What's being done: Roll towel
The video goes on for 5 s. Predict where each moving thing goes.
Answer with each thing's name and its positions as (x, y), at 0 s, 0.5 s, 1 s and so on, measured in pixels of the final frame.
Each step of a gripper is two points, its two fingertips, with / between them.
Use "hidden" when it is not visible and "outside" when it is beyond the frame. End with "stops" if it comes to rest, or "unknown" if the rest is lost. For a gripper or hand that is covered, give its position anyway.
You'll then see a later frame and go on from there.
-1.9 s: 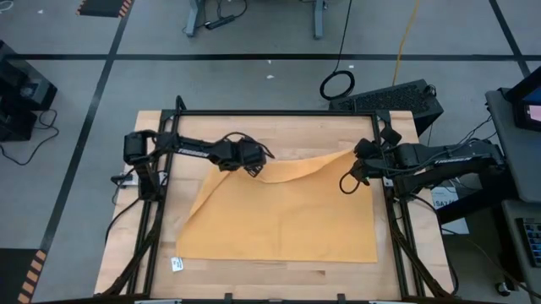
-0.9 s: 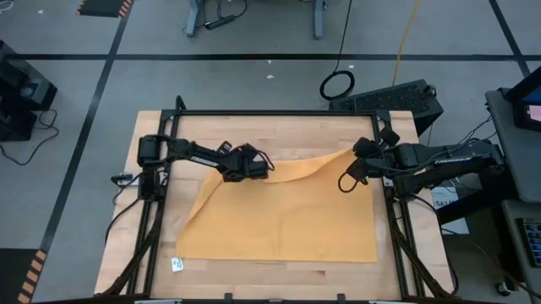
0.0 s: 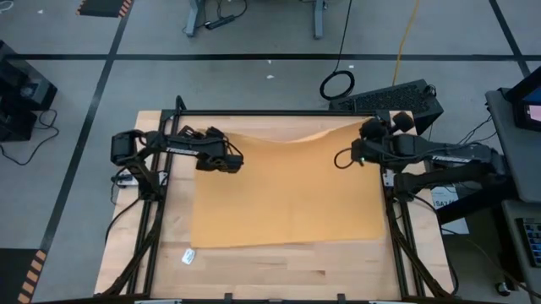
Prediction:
orange towel: (289, 187) (290, 187) (290, 193) (286, 208) (281, 216) (279, 221) (280, 225) (283, 228) stops
robot's left gripper: (195, 132)/(195, 132) (200, 134)/(200, 134) (198, 168)/(199, 168) (186, 205)/(186, 205) (185, 230)/(185, 230) (184, 244)/(184, 244) (184, 250)/(184, 250) (188, 263)/(188, 263) (191, 275)/(191, 278) (204, 248)/(205, 256) (206, 266)/(206, 274)
robot's right gripper: (375, 118)/(375, 118) (369, 123)/(369, 123) (370, 154)/(370, 154) (378, 177)/(378, 177) (381, 193)/(381, 193) (383, 207)/(383, 207) (386, 213)/(386, 213) (390, 216)/(390, 216) (389, 218)/(389, 218) (390, 221)/(390, 221) (389, 226)/(389, 226)

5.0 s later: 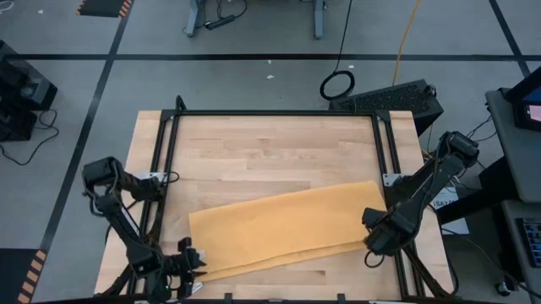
orange towel: (285, 231) (285, 231) (279, 231) (275, 231) (275, 231) (275, 231) (273, 232) (272, 239) (278, 245) stops
robot's left gripper: (206, 266)/(206, 274) (201, 271)/(201, 278) (190, 258)/(190, 259) (180, 256)/(179, 264) (178, 251)/(178, 260) (178, 256)/(178, 257) (175, 255)/(175, 257) (172, 263)/(171, 263) (173, 262)/(173, 262) stops
robot's right gripper: (389, 226)/(389, 226) (388, 227)/(388, 227) (376, 238)/(376, 238) (368, 246)/(368, 246) (370, 247)/(370, 247) (370, 247)/(370, 247) (368, 247)/(368, 247) (368, 258)/(368, 258) (380, 272)/(380, 272) (381, 276)/(384, 270) (343, 248)/(346, 242)

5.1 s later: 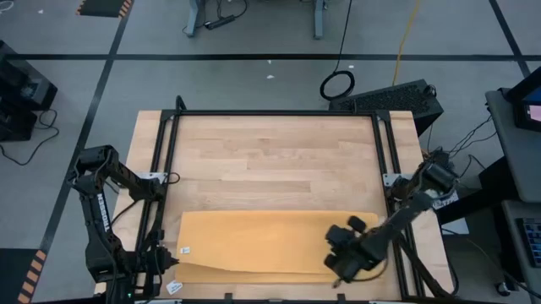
orange towel: (279, 247) (270, 245) (281, 222) (258, 235) (256, 234) (256, 234) (257, 233) (260, 228) (263, 226) (261, 227) (266, 220)
robot's left gripper: (177, 263)/(177, 263) (174, 272)/(174, 272) (178, 246)/(178, 246) (184, 267)/(184, 267) (180, 271)/(180, 272) (179, 271)/(179, 272) (180, 273)/(180, 274) (179, 273)/(179, 273) (175, 274)/(175, 275) (174, 275)/(174, 276) (179, 264)/(179, 265)
robot's right gripper: (334, 243)/(336, 239) (316, 230)/(317, 229) (325, 205)/(325, 204) (292, 220)/(293, 219) (312, 214)/(312, 214) (320, 197)/(324, 191) (310, 196)/(310, 195) (327, 180)/(327, 180) (342, 174)/(342, 174) (326, 175)/(326, 175) (339, 164)/(339, 164)

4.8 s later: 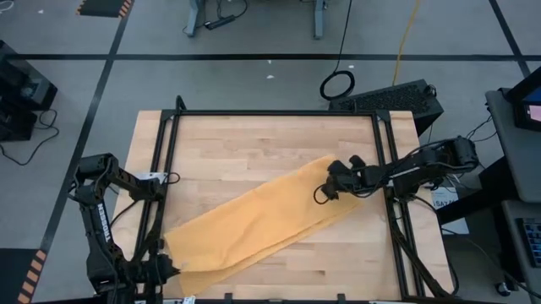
orange towel: (263, 225) (270, 214) (269, 214) (269, 214) (269, 214) (269, 214) (270, 215) (270, 217) stops
robot's left gripper: (178, 272)/(178, 273) (183, 261)/(183, 261) (184, 269)/(184, 269) (186, 268)/(186, 269) (197, 260)/(197, 261) (203, 268)/(203, 269) (201, 266)/(201, 267) (188, 255)/(189, 268) (189, 253)/(190, 265) (189, 260)/(190, 274) (202, 267)/(202, 277)
robot's right gripper: (332, 173)/(332, 173) (338, 160)/(338, 160) (291, 209)/(291, 208) (238, 254)/(238, 246) (209, 265)/(208, 253) (208, 267)/(207, 259) (209, 266)/(209, 266) (211, 276)/(211, 275) (211, 287)/(211, 284) (226, 293)/(223, 279) (271, 242)/(270, 236)

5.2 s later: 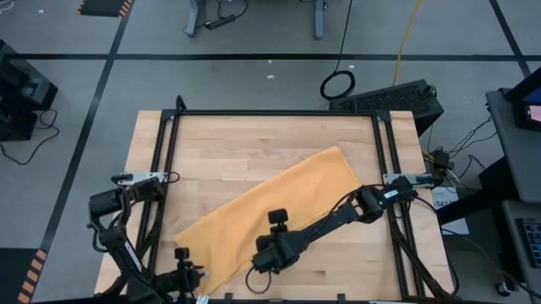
robot's left gripper: (203, 267)/(203, 274) (200, 270)/(201, 273) (221, 252)/(221, 255) (212, 269)/(213, 272) (195, 281)/(196, 283) (204, 266)/(205, 269) (215, 259)/(215, 262) (204, 269)/(205, 272) (229, 247)/(229, 249) (266, 218)/(266, 221) (275, 199)/(275, 201)
robot's right gripper: (276, 232)/(276, 230) (292, 213)/(292, 213) (298, 201)/(298, 201) (299, 197)/(299, 197) (307, 198)/(307, 198) (305, 198)/(305, 198) (334, 191)/(334, 191) (337, 189)/(337, 189) (325, 176)/(325, 176) (328, 163)/(328, 163) (319, 143)/(319, 143)

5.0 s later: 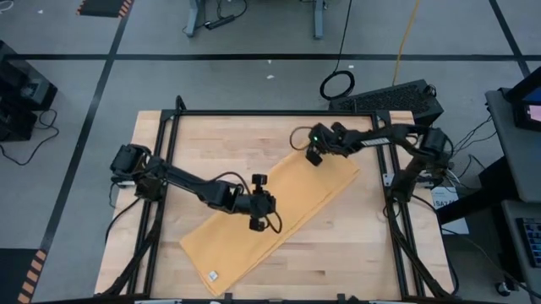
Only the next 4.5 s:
orange towel: (269, 212) (269, 212) (269, 212) (269, 212) (269, 212) (268, 205) (269, 200) stops
robot's left gripper: (275, 199)/(275, 201) (276, 198)/(276, 201) (273, 215)/(273, 218) (253, 237)/(253, 240) (255, 241)/(255, 244) (264, 228)/(263, 231) (256, 231)/(256, 234) (236, 271)/(234, 278) (235, 280)/(230, 293) (236, 279)/(232, 288)
robot's right gripper: (319, 143)/(319, 143) (316, 142)/(316, 142) (304, 191)/(304, 191) (301, 196)/(301, 196) (311, 171)/(311, 171) (323, 161)/(323, 161) (315, 152)/(315, 152) (296, 192)/(296, 192) (287, 227)/(287, 227) (282, 232)/(282, 232)

